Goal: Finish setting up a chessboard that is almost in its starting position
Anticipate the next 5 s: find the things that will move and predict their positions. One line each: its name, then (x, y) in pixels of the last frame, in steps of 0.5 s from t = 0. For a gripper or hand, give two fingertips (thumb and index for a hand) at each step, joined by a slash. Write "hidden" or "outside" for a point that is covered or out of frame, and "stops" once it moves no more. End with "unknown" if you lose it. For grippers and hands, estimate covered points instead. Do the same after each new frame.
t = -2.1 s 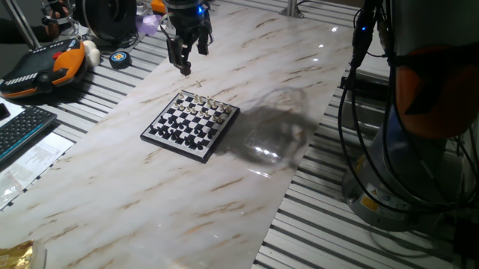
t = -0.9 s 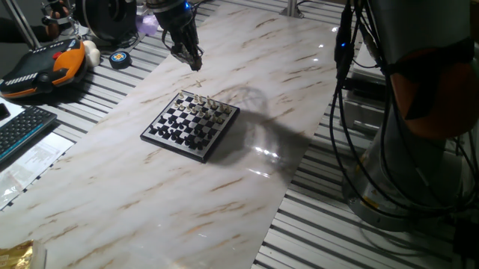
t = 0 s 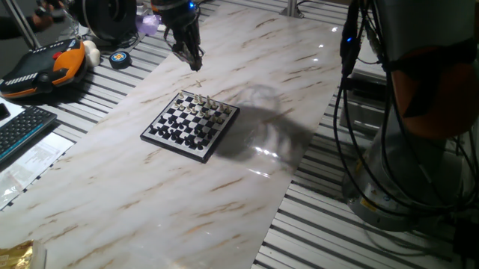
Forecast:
human hand: (45, 15)/(51, 20) (31, 2)/(37, 5) (26, 3)/(31, 7) (30, 7)/(35, 11) (33, 7)/(38, 12) (32, 8)/(37, 13) (31, 10)/(36, 15) (30, 10)/(35, 15) (32, 11)/(37, 16) (34, 13)/(39, 18) (35, 14)/(40, 19)
gripper: (196, 68)/(196, 68) (196, 68)/(196, 67) (192, 70)/(193, 69) (195, 72)/(195, 72) (196, 75)/(196, 75) (197, 75)/(197, 75) (195, 75)/(195, 75) (191, 74)/(194, 70) (191, 76)/(195, 70) (194, 80)/(198, 74) (195, 83)/(199, 77)

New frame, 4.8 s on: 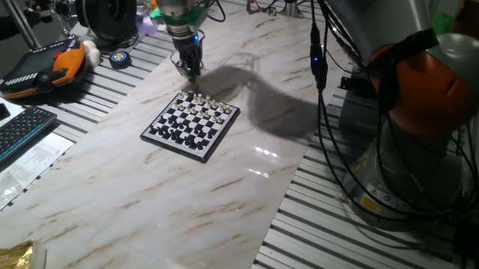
white chess piece: (198, 84) (198, 84) (198, 84) (198, 84) (193, 79) (190, 83) (187, 89) (186, 94) stops
gripper: (194, 81)/(198, 76) (196, 83)/(199, 78) (197, 84)/(199, 80) (198, 82)/(198, 82) (192, 77)/(192, 76) (188, 81)/(188, 81) (186, 89)/(187, 88) (186, 93)/(187, 92) (187, 96)/(188, 95) stops

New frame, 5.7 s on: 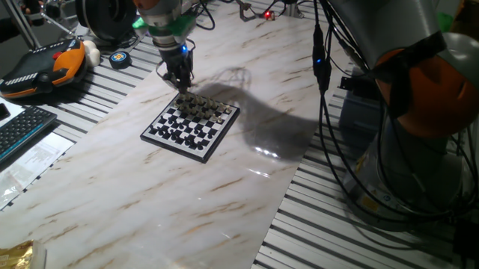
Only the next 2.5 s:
human hand: (31, 16)/(37, 22) (25, 8)/(30, 14) outside outside outside (2, 139)/(10, 127)
gripper: (185, 92)/(188, 88) (187, 79)/(187, 79) (185, 61)/(185, 61) (184, 53)/(184, 53) stops

